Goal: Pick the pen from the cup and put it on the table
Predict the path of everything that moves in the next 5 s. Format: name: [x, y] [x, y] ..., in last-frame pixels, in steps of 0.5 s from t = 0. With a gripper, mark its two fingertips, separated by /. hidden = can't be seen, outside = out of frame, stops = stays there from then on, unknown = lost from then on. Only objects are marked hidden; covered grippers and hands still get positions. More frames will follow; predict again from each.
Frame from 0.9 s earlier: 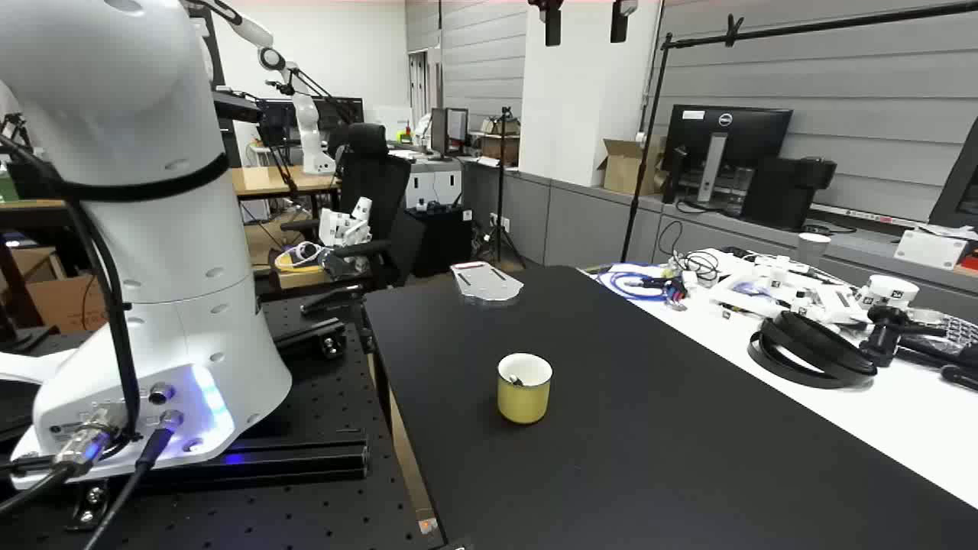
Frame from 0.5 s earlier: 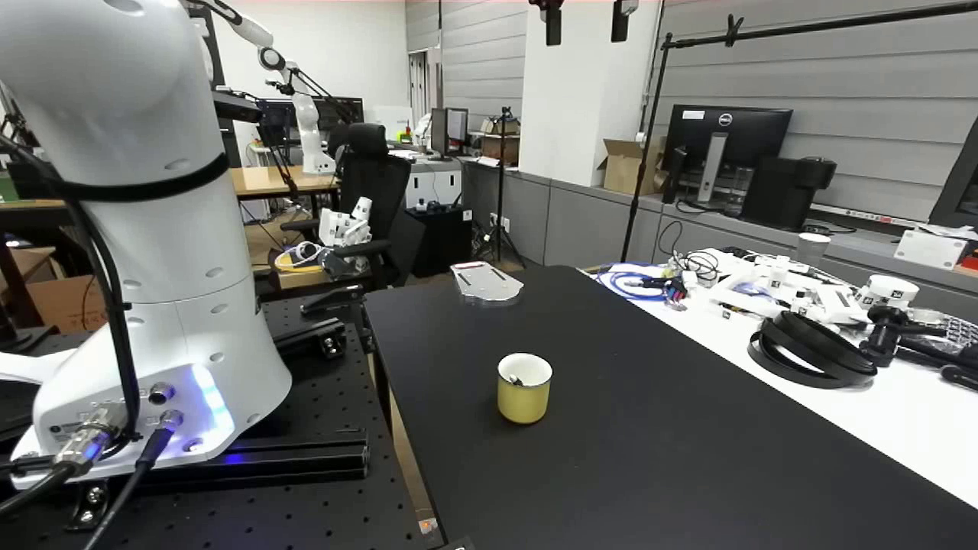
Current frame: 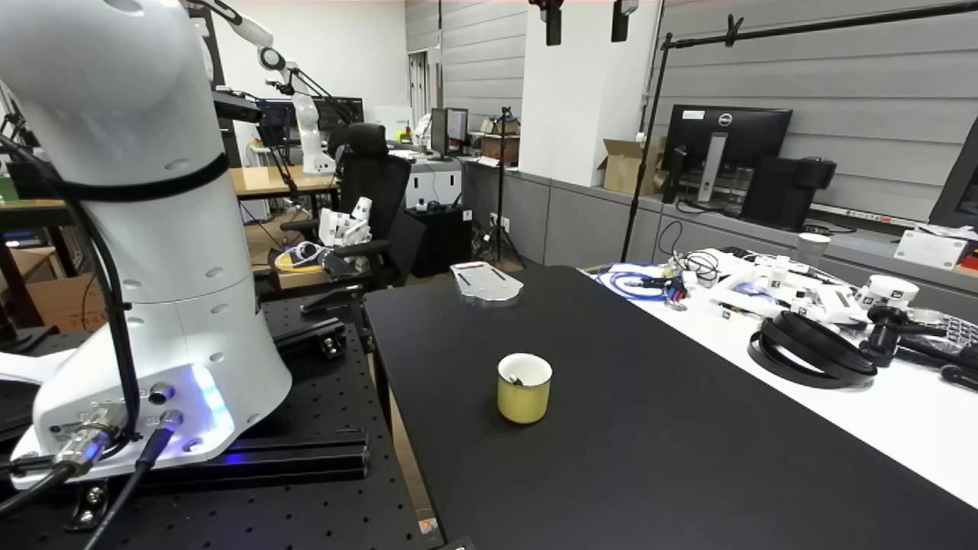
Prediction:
gripper: [619, 39]/[559, 44] [610, 60]/[548, 61] [594, 153]/[530, 150] [566, 226]/[504, 214] [561, 235]/[501, 222] [559, 246]/[500, 233] [542, 300]/[488, 283] [551, 330]/[499, 313] [549, 345]/[499, 327] [545, 351]/[496, 334] [538, 361]/[490, 343]

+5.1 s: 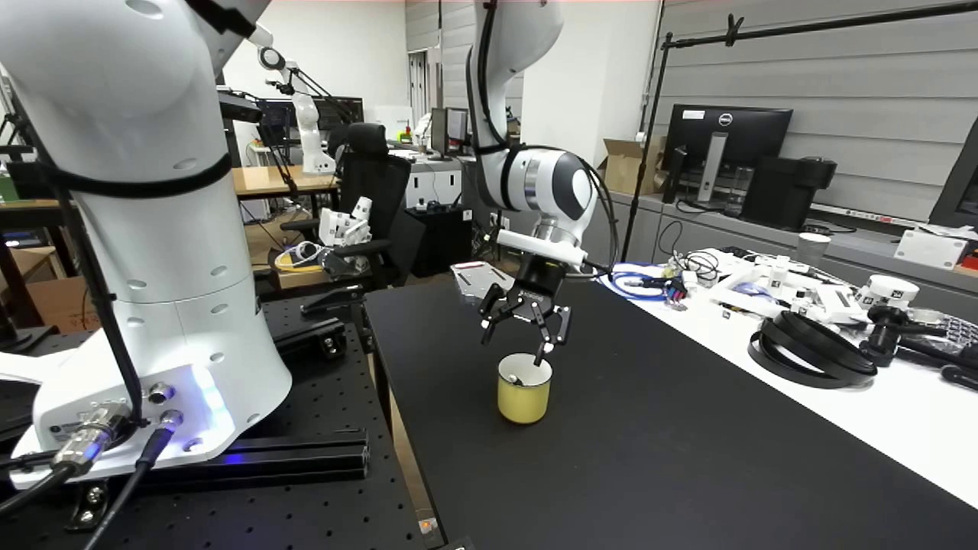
white and black pen: [523, 393] [523, 393] [523, 393] [521, 391] [521, 390] [534, 360] [548, 318] [569, 315] [622, 362] [641, 432] [631, 461]
gripper: [536, 364]/[488, 346] [533, 376]/[486, 356] [528, 382]/[489, 366] [516, 383]/[502, 377] [516, 380]/[510, 378] [529, 349]/[523, 346] [544, 297]/[538, 294] [563, 300]/[556, 298] [613, 351]/[607, 349] [624, 429]/[618, 425] [610, 472]/[600, 463]

